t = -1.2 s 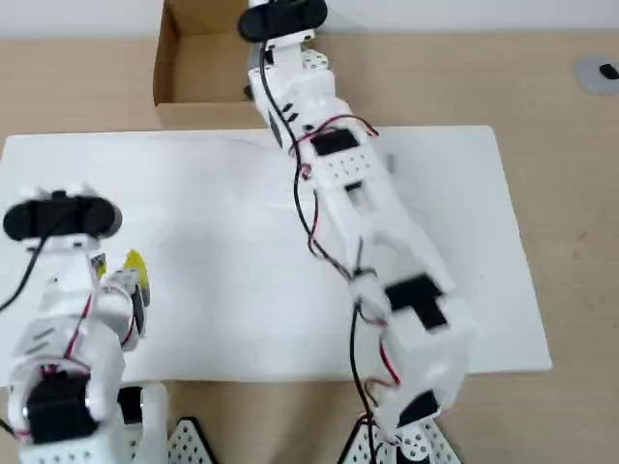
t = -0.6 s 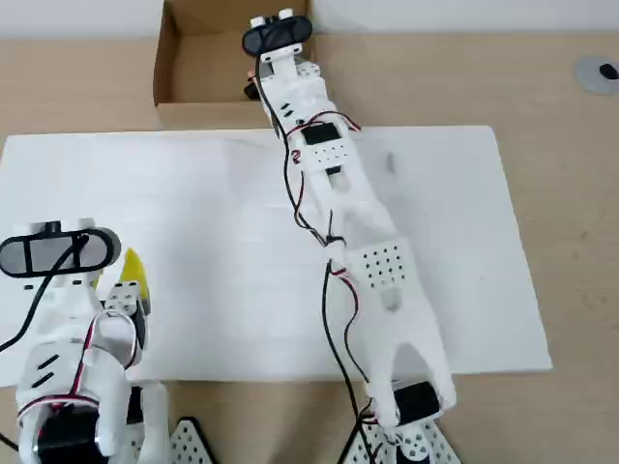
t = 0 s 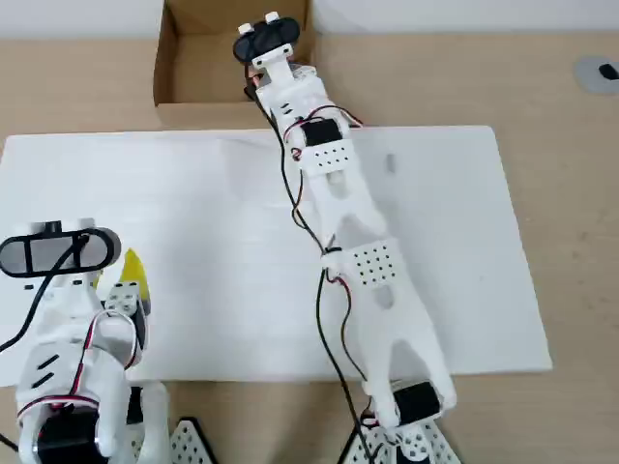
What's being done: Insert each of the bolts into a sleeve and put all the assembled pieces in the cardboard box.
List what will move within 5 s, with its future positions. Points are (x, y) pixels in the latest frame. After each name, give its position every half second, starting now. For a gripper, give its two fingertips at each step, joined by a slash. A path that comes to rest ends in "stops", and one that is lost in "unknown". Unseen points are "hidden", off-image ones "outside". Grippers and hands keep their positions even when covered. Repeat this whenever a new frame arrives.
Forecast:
copper bolt in black sleeve: (268, 84) (269, 87) (247, 95) (226, 102) stops
left gripper: (95, 259)/(131, 248) (95, 260)/(131, 250) (95, 260)/(131, 250) (95, 260)/(131, 251) (101, 267)/(134, 260) (118, 283)/(142, 276) (137, 297)/(153, 291) (146, 304)/(159, 299) stops
right gripper: (267, 82)/(285, 73) (267, 83)/(291, 73) (270, 79)/(296, 69) (284, 71)/(310, 62) (347, 50)/(375, 44) (415, 129)/(442, 128) (429, 217)/(454, 217) (412, 268)/(432, 267) (400, 287)/(415, 284) (392, 295)/(404, 292) (392, 295)/(404, 292)

